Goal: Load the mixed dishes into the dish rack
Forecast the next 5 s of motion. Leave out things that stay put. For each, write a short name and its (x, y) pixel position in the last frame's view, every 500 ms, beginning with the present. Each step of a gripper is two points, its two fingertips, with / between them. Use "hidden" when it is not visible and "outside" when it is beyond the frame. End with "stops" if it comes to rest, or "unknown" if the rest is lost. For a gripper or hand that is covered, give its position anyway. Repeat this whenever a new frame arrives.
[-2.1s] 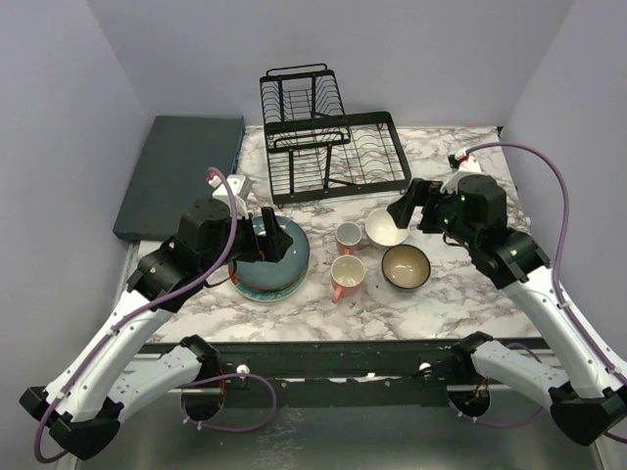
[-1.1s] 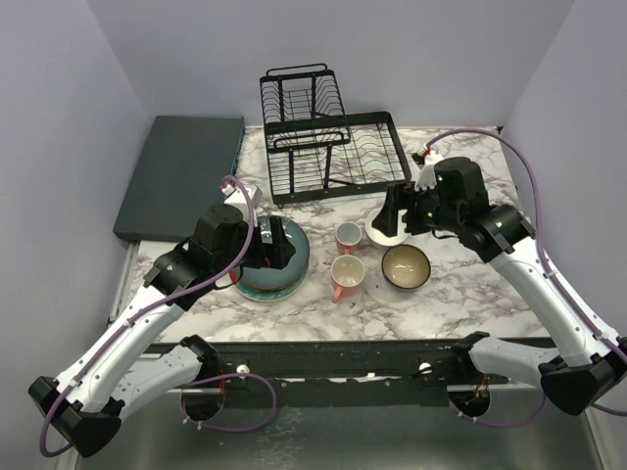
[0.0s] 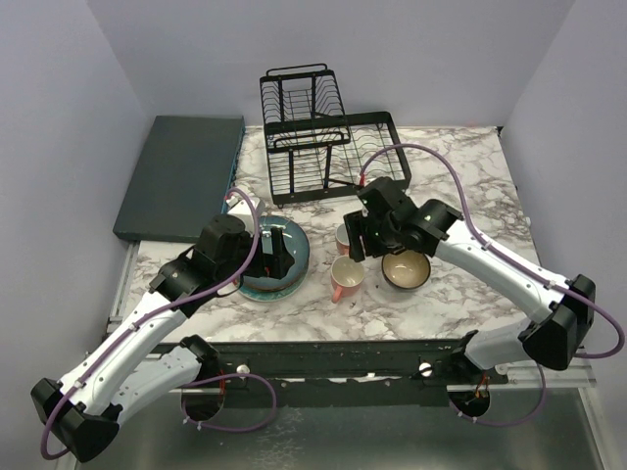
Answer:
robot's left gripper: (260, 254)/(292, 259) (260, 254)/(292, 259) (260, 254)/(292, 259) (261, 254)/(293, 260) (259, 252)/(291, 258) (249, 248)/(282, 253) (245, 246)/(279, 251) stops
robot's right gripper: (352, 254)/(374, 248) (356, 265)/(374, 261) (355, 268)/(370, 264) (349, 250)/(363, 246) (328, 200)/(350, 195) (307, 149)/(332, 152) (297, 129)/(317, 140) (293, 131)/(308, 143) (308, 137)/(325, 145) (331, 143)/(353, 139) (368, 171)/(387, 160)

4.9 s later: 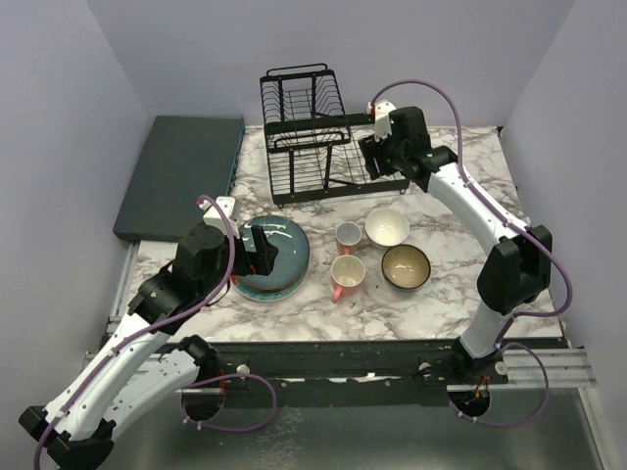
black wire dish rack: (330, 143) (330, 143) (330, 143) (330, 143) (330, 143) (332, 146) (334, 148) (340, 150) (348, 151) stops
white bowl: (387, 227) (387, 227) (387, 227) (387, 227) (387, 227) (387, 228) (388, 229) (385, 235) (382, 241) (375, 247) (367, 252)
small patterned pink mug: (348, 238) (348, 238) (348, 238) (348, 238) (348, 238) (348, 238) (348, 238) (347, 238) (345, 238) (336, 243) (326, 250)
robot's right gripper: (365, 168)/(384, 158) (372, 186)/(386, 170) (377, 189)/(388, 174) (373, 190)/(383, 174) (373, 190)/(378, 182) (374, 193)/(376, 189) (376, 205)/(378, 203) (376, 213)/(378, 211) (375, 216)/(378, 215) (366, 219)/(369, 219) (353, 216)/(356, 217)

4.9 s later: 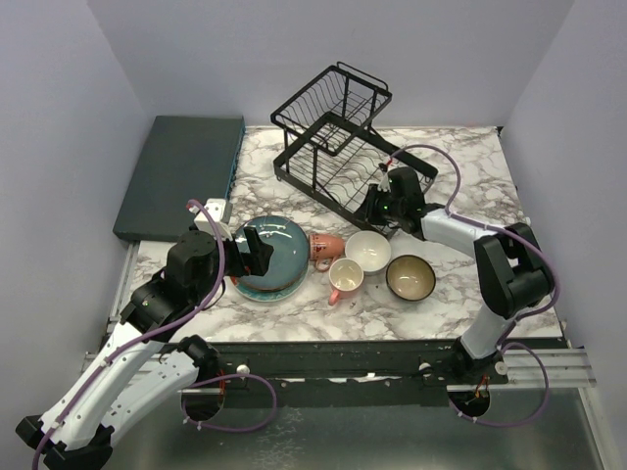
large pink mug: (345, 279) (339, 289) (333, 304) (329, 334) (327, 346) stops
robot's right gripper: (354, 217)/(357, 217) (340, 213)/(342, 213) (329, 212)/(332, 213) (331, 210)/(340, 210) (345, 199)/(358, 199) (343, 224)/(358, 221) (326, 282)/(341, 275) (324, 263)/(344, 255) (338, 252)/(357, 244) (340, 274)/(353, 268) (345, 278)/(352, 275)

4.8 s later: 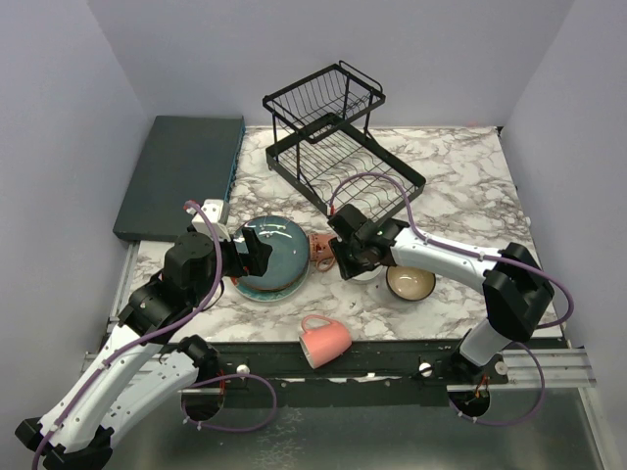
white bowl: (362, 260) (366, 266) (372, 277) (386, 292) (389, 296) stops
brown bowl with dark rim: (410, 277) (413, 279) (419, 281) (432, 285) stops
robot's right gripper: (343, 275)/(352, 271) (347, 278)/(348, 278) (352, 286)/(352, 286) (365, 301)/(365, 301) (369, 306)/(382, 302) (348, 287)/(364, 281) (330, 276)/(353, 265) (332, 228)/(352, 219) (335, 221)/(349, 214) (338, 220)/(343, 218) (341, 225)/(341, 225)

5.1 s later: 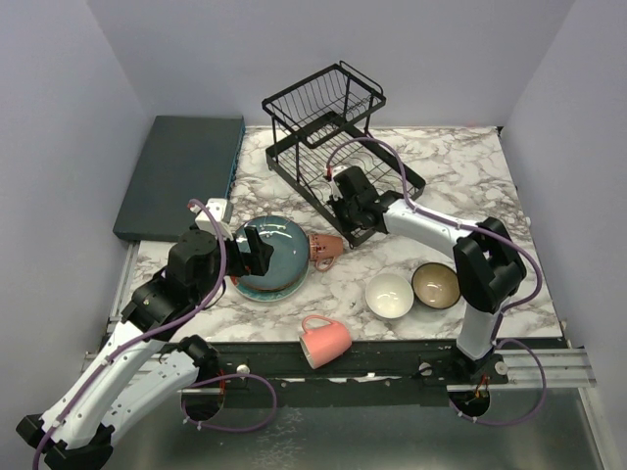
black wire dish rack: (341, 154) (343, 156) (357, 173) stops
robot's left gripper: (236, 243)/(271, 246) (237, 243)/(272, 247) (237, 243)/(272, 247) (237, 243)/(272, 247) (245, 247)/(279, 252) (266, 256)/(296, 262) (258, 252)/(289, 257) (242, 249)/(275, 251) (231, 249)/(264, 250) stops
robot's right gripper: (341, 226)/(341, 226) (347, 230)/(347, 230) (353, 245)/(353, 245) (356, 250)/(367, 248) (343, 259)/(362, 252) (322, 307)/(351, 290) (308, 344)/(339, 321) (299, 356)/(331, 335) (305, 352)/(335, 334) (316, 345)/(337, 335) (337, 337)/(346, 333)

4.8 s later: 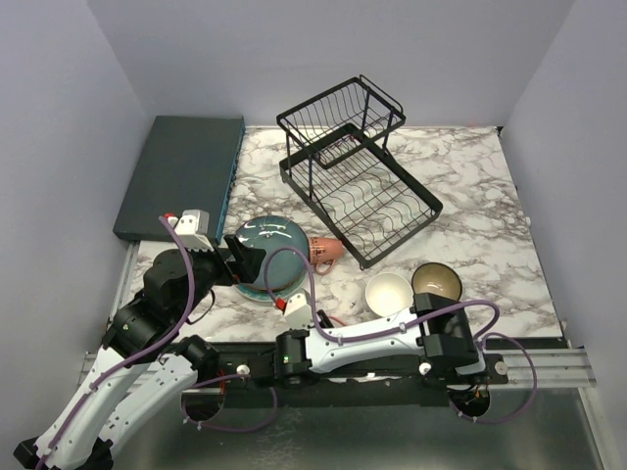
large pink mug: (327, 339) hidden hidden hidden (321, 292) stops
robot's left gripper: (231, 249)/(263, 250) (231, 249)/(263, 249) (232, 249)/(265, 249) (237, 250)/(270, 250) (251, 256)/(283, 257) (266, 267)/(297, 267) (278, 276)/(307, 274) (288, 285)/(316, 281) (297, 294)/(322, 290) (302, 295)/(320, 293) (307, 293)/(319, 291)
robot's right gripper: (330, 340)/(341, 334) (344, 335)/(351, 331) (349, 323)/(349, 323) (347, 298)/(348, 298) (337, 280)/(337, 280) (338, 281)/(338, 281) (335, 282)/(339, 280) (325, 277)/(344, 268) (342, 268)/(365, 259) (353, 278)/(376, 271) (355, 281)/(379, 275)

